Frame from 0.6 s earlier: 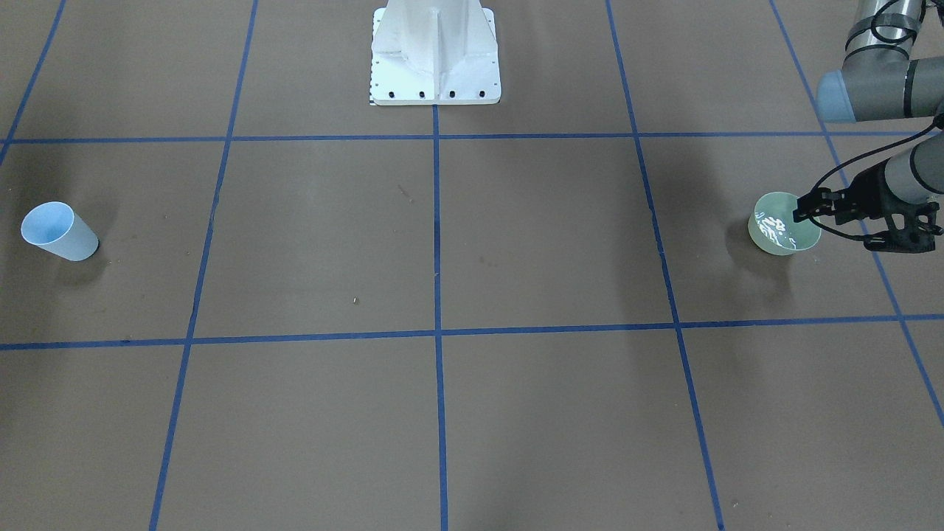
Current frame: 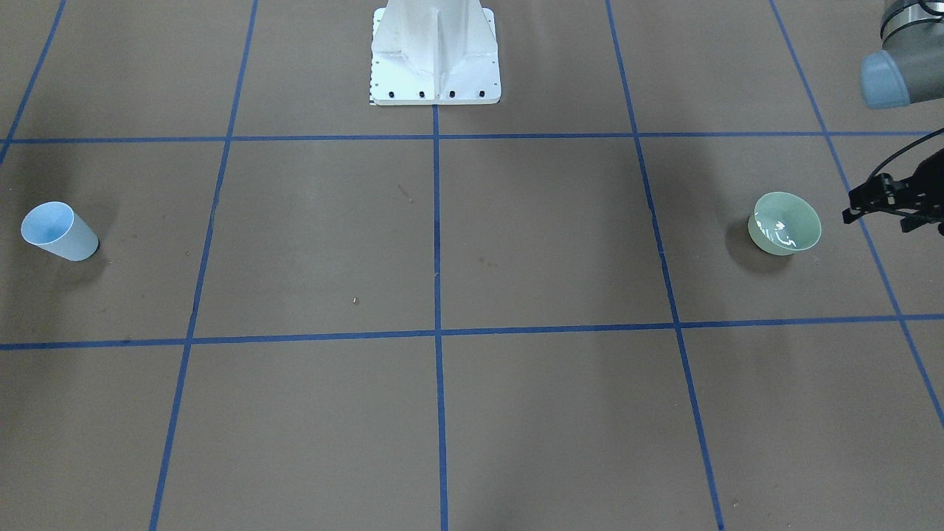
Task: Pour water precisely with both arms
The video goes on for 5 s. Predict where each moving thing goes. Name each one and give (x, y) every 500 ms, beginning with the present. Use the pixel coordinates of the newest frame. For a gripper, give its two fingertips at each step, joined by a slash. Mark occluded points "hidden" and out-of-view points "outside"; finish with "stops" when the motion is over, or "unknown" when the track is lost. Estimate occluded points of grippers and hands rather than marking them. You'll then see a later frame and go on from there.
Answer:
robot's left gripper: (901, 229)/(847, 220) outside outside outside outside outside outside outside outside outside outside

